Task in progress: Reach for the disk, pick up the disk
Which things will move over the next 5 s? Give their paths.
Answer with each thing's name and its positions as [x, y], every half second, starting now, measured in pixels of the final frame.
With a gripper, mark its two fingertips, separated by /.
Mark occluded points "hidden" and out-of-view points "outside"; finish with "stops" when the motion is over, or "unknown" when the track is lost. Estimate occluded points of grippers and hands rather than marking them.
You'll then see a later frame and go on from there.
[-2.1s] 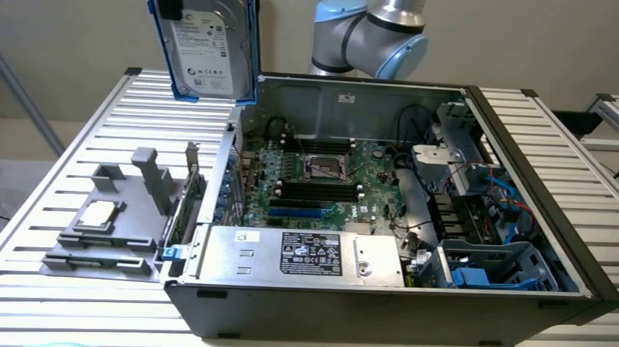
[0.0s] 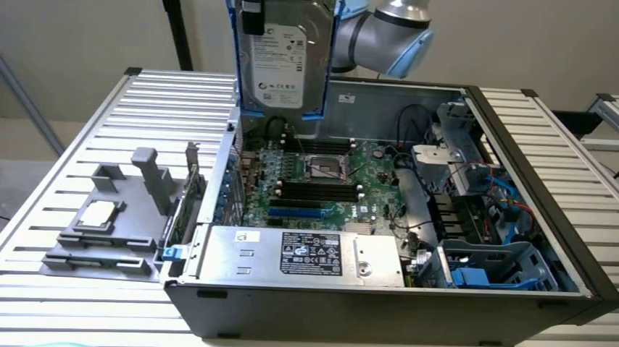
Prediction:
hard disk in blue caddy: [284, 54] [308, 58] [331, 63] [353, 67] [371, 72] [389, 77] [408, 83] [430, 90] [450, 97] [470, 103] [491, 110]
robot gripper: [253, 33]/[255, 26] [278, 38]/[280, 30] [302, 42]/[302, 34] [325, 46]/[324, 39] [344, 51]/[342, 44] [362, 57]/[360, 49] [382, 63]/[380, 55] [405, 69]/[401, 61] [427, 76]/[423, 68] [449, 83]/[444, 74] [470, 90]/[465, 81]

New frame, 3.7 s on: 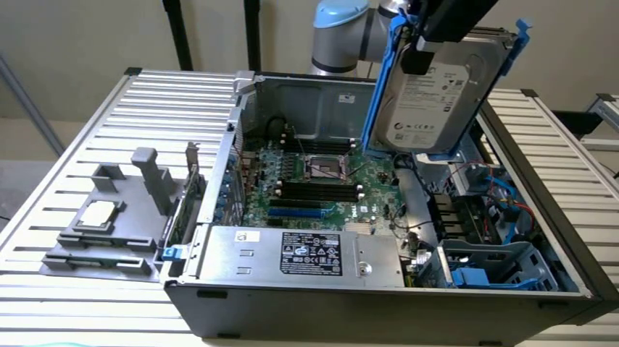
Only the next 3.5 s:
hard disk in blue caddy: [438, 93] [458, 99] [479, 106] [499, 113] [520, 121] [540, 129] [561, 140] [585, 154]
robot gripper: [414, 72]/[410, 64] [436, 79]/[431, 70] [457, 86]/[452, 77] [479, 93]/[473, 83] [502, 100]/[495, 91] [524, 109]/[517, 99] [550, 121]/[542, 110] [581, 137]/[571, 126]

